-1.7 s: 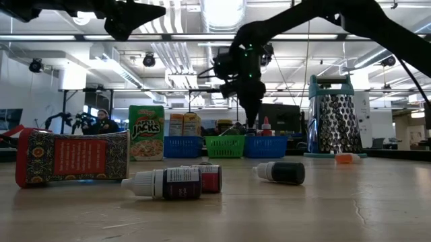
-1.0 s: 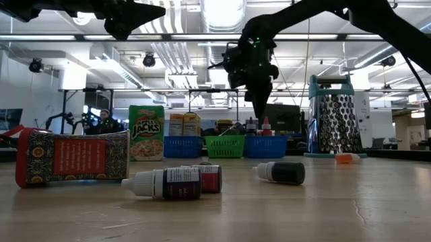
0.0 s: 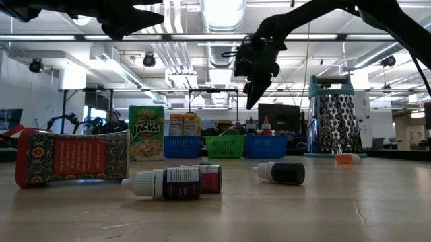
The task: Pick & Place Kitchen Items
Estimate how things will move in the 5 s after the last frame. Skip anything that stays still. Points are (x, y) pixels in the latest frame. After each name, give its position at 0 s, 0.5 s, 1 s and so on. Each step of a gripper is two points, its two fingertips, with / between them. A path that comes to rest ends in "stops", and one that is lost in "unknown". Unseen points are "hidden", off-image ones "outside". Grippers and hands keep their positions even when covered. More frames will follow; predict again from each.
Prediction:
glass spice jar with green herbs: (231, 135) (231, 135) (231, 135) (231, 135) (231, 135) (225, 130) (228, 125) (229, 129) (230, 133) stops
robot's right gripper: (251, 105)/(248, 109) (244, 111)/(240, 115) (243, 115)/(238, 119) (243, 129)/(238, 131) (240, 130)/(237, 132) (235, 121)/(232, 123) (241, 113)/(237, 113) (243, 123)/(238, 122) (241, 124)/(235, 122) (238, 117)/(234, 116) (240, 116)/(237, 120)

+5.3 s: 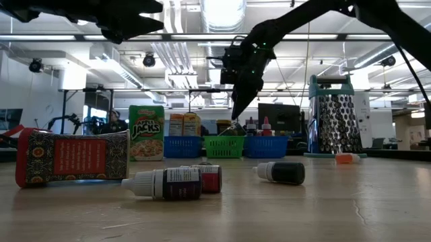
glass spice jar with green herbs: (230, 135) (230, 135) (230, 135) (230, 135) (230, 135) (230, 129) (230, 119) (233, 120) (235, 132) (231, 136) (230, 136)
robot's right gripper: (234, 117)/(232, 119) (236, 94)/(236, 95) (240, 99)/(241, 101) (239, 117)/(240, 119) (235, 129)/(238, 130) (234, 131)/(236, 132) (237, 115)/(237, 117) (239, 107)/(238, 110) (236, 122)/(236, 125) (233, 115)/(233, 118) (238, 84)/(238, 89)

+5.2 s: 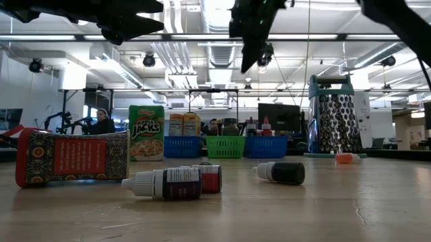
robot's left gripper: (164, 26)/(164, 8) (164, 26)/(163, 8) (164, 27)/(164, 8) (167, 45)/(169, 22) (170, 44)/(172, 21) (170, 44)/(172, 20) (169, 47)/(172, 24) stops
robot's right gripper: (243, 68)/(243, 73) (266, 34)/(265, 38) (294, 40)/(294, 40) (317, 82)/(317, 82) (360, 116)/(360, 116) (361, 115)/(354, 116) (355, 129)/(341, 129) (358, 143)/(345, 143) (360, 154)/(347, 153) (360, 163)/(352, 162) (354, 162)/(349, 161)

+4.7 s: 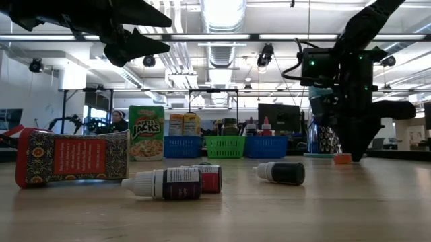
small orange dropper bottle: (346, 158) (340, 155) (307, 115) (267, 51) (250, 15) hidden hidden hidden hidden hidden hidden
robot's left gripper: (169, 48)/(172, 24) (169, 49)/(172, 23) (172, 54)/(173, 12) (181, 61)/(187, 18) (231, 32)/outside (237, 24)/outside outside outside outside outside outside
robot's right gripper: (354, 162)/(349, 161) (348, 159)/(344, 158) (312, 125)/(308, 125) (265, 49)/(261, 47) (256, 26)/(253, 24) (248, 11)/(246, 8) outside outside outside outside outside

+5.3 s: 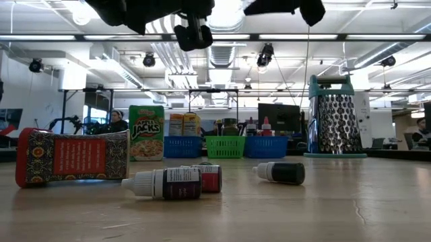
small orange dropper bottle: hidden (228, 3) (225, 43) (229, 36) (246, 29) (258, 25) (265, 13) (267, 13) (268, 14) (273, 38) (279, 62)
robot's left gripper: outside (233, 12)/outside (228, 62)/(229, 56) (229, 55)/(230, 52) (245, 58)/(246, 57) (254, 45)/(255, 44) (259, 32)/(260, 31) (259, 29)/(260, 27) (258, 30)/(260, 27) (243, 48)/(245, 45) (217, 87)/(227, 88)
robot's right gripper: (245, 12)/outside (268, 24)/(263, 22) (271, 13)/(263, 26) (264, 4)/(258, 16) (263, 0)/(257, 13) (265, 4)/(257, 15) (263, 6)/(258, 13) (265, 12)/(262, 15) (265, 15)/(262, 17) (268, 15)/(265, 17) (276, 62)/(276, 63)

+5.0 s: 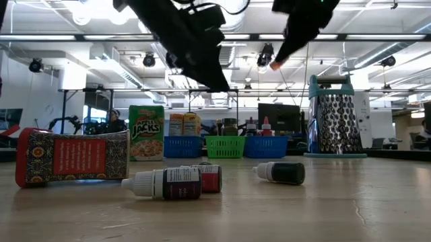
small orange dropper bottle: (279, 62) (271, 98) (267, 112) (269, 125) (268, 137) (268, 144) stops
robot's left gripper: (217, 87)/(227, 88) (227, 70)/(238, 67) (200, 45)/(207, 38) (175, 37)/(180, 27) (175, 38)/(180, 27) (175, 38)/(180, 27) (175, 38)/(180, 27) (175, 38)/(180, 27) (175, 38)/(180, 27) (175, 39)/(180, 28) (173, 48)/(178, 39)
robot's right gripper: (276, 62)/(276, 63) (267, 99)/(269, 99) (263, 113)/(265, 114) (266, 123)/(268, 123) (264, 141)/(267, 141) (267, 148)/(269, 148) (267, 148)/(271, 148) (265, 148)/(271, 148) (263, 142)/(270, 142) (261, 110)/(266, 111) (261, 77)/(262, 77)

